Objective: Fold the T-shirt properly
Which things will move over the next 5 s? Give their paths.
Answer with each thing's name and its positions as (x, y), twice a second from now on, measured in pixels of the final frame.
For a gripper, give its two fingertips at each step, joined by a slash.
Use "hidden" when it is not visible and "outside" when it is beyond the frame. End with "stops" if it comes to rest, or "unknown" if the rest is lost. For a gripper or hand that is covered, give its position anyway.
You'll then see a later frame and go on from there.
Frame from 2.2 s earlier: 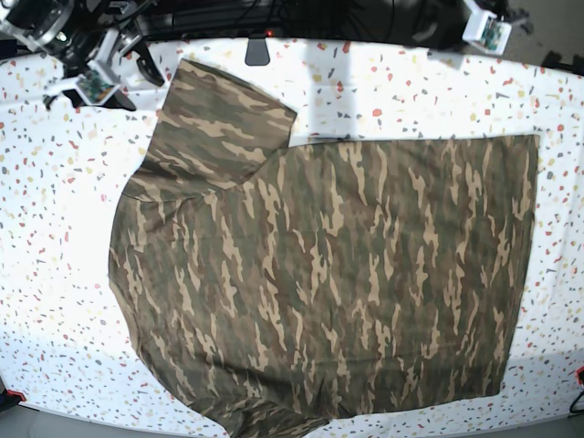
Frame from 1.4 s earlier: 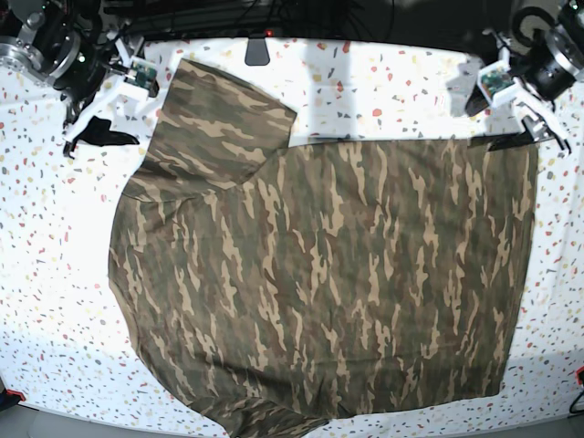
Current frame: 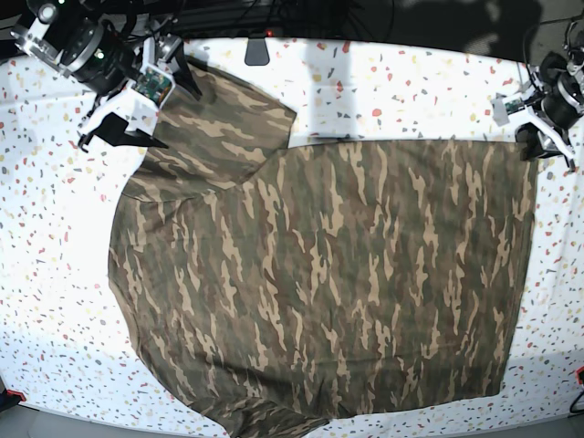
camouflage T-shirt: (311, 262) (311, 262) (311, 262) (311, 262) (311, 263) (310, 264) (310, 264) (310, 264) (310, 264) (311, 266) (316, 273)
robot's left gripper: (526, 147)/(522, 132) (522, 140)/(522, 138) (522, 140)/(521, 138) (522, 140)/(521, 138) (522, 140)/(521, 138) (522, 140)/(521, 138) (522, 140)/(522, 139) (522, 140)/(522, 139) (522, 140)/(522, 139) (513, 140)/(513, 139) (515, 171)/(515, 170)
robot's right gripper: (204, 89)/(179, 134) (195, 68)/(176, 110) (220, 52)/(211, 92) (214, 48)/(204, 87) (207, 62)/(192, 99) (182, 84)/(164, 120) (184, 77)/(172, 108) (184, 76)/(174, 106) (173, 95)/(173, 96) (176, 119)/(176, 120) (184, 174)/(183, 174)

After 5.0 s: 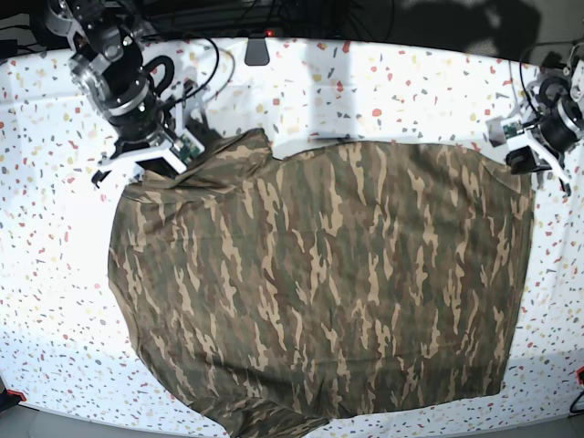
camouflage T-shirt: (316, 273) (314, 291) (314, 300) (313, 309) (312, 312) stops
robot's left gripper: (515, 171)/(515, 170) (523, 231)/(523, 230) (506, 260)/(506, 259) (513, 277)/(512, 276) (503, 278)/(502, 277) (492, 277)/(491, 276) (510, 253)/(509, 252) (514, 254)/(513, 254) (535, 293)/(519, 280) (537, 309)/(519, 298) (539, 304)/(520, 295)
robot's right gripper: (184, 174)/(183, 174) (177, 232)/(176, 233) (182, 291)/(181, 291) (188, 346)/(187, 347) (233, 339)/(233, 340) (236, 347)/(236, 348) (256, 359)/(255, 359) (248, 362)/(247, 363) (247, 361)/(246, 362) (244, 361)/(243, 362) (271, 361)/(249, 384)

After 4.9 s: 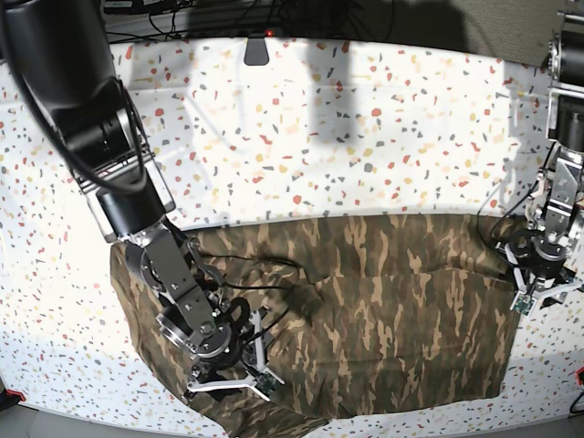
camouflage T-shirt: (314, 314) (314, 314) (314, 314) (314, 314) (314, 314) (314, 314) (314, 314) (314, 316) (306, 298) (271, 246) (276, 242)
robot's left gripper: (540, 304)/(521, 294) (531, 277)/(510, 275) (523, 284)/(501, 279) (518, 257)/(503, 238) (503, 228)/(495, 207) (500, 229)/(493, 209) (500, 225)/(495, 212) (501, 218)/(501, 217) (516, 190)/(515, 189) (532, 143)/(532, 143) (519, 164)/(513, 149)
robot's right gripper: (267, 361)/(247, 386) (263, 346)/(237, 363) (223, 294)/(200, 307) (189, 226)/(184, 258) (186, 222)/(183, 252) (187, 226)/(183, 256) (184, 225)/(181, 247) (176, 234)/(176, 236) (168, 214)/(167, 216) (117, 152)/(116, 154) (125, 151)/(124, 153)

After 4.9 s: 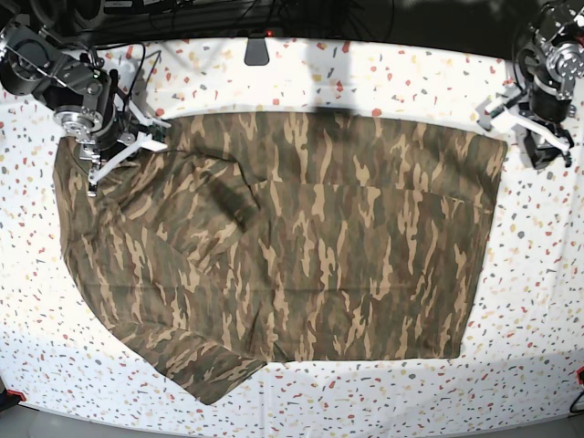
camouflage T-shirt: (276, 242) (276, 242) (276, 242) (278, 242) (286, 240) (295, 223) (294, 197) (294, 193) stops
robot's left gripper: (534, 168)/(529, 155) (489, 145)/(484, 129) (492, 138)/(488, 121) (475, 156)/(469, 139) (488, 137)/(488, 136) (502, 93)/(502, 93) (507, 66)/(507, 66) (507, 67)/(507, 66) (508, 67)/(508, 66) (517, 78)/(514, 65) (534, 53)/(532, 41)
robot's right gripper: (125, 151)/(124, 153) (125, 151)/(124, 153) (129, 151)/(129, 153) (129, 151)/(129, 153) (131, 151)/(130, 153) (132, 131)/(132, 133) (131, 86)/(131, 88) (130, 80)/(130, 82) (133, 70)/(132, 86) (130, 70)/(129, 87) (152, 65)/(151, 84)

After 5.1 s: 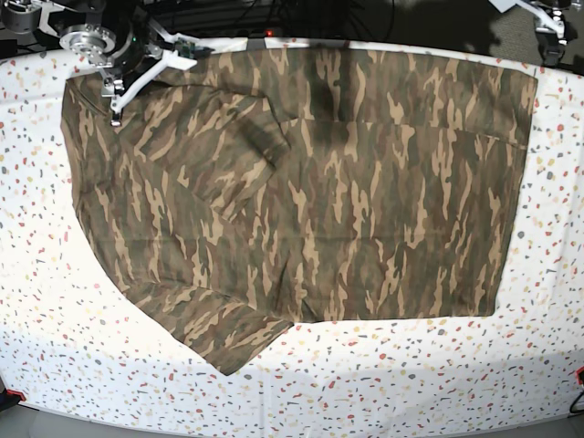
robot's left gripper: (544, 61)/(542, 49) (538, 80)/(536, 70) (540, 160)/(533, 149) (531, 275)/(517, 265) (512, 359)/(491, 353) (524, 416)/(501, 412) (551, 436)/(532, 436) outside (562, 434)/(546, 431) (553, 378)/(538, 377) (527, 313)/(514, 312)
robot's right gripper: (155, 70)/(153, 89) (160, 102)/(155, 120) (182, 166)/(171, 183) (235, 272)/(215, 288) (275, 365)/(250, 379) (252, 403)/(232, 412) outside outside outside (232, 436)/outside (234, 359)/(216, 365)

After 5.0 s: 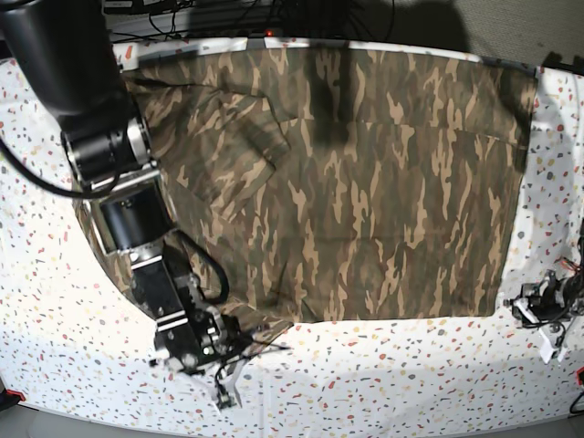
robot's left gripper: (527, 313)/(514, 312) (492, 282)/(479, 280) (488, 297)/(475, 295) (491, 294)/(477, 291) (497, 296)/(475, 287) (485, 309)/(456, 296) (522, 311)/(492, 312) (514, 307)/(485, 307) (508, 282)/(480, 284) (504, 272)/(475, 274) (486, 272)/(459, 272)
robot's right gripper: (234, 359)/(216, 365) (260, 325)/(242, 331) (238, 340)/(222, 343) (219, 335)/(204, 339) (219, 335)/(204, 339) (219, 335)/(204, 339) (219, 333)/(203, 336) (223, 324)/(208, 328) (228, 321)/(213, 326) (233, 321)/(219, 326) (235, 320)/(221, 325)

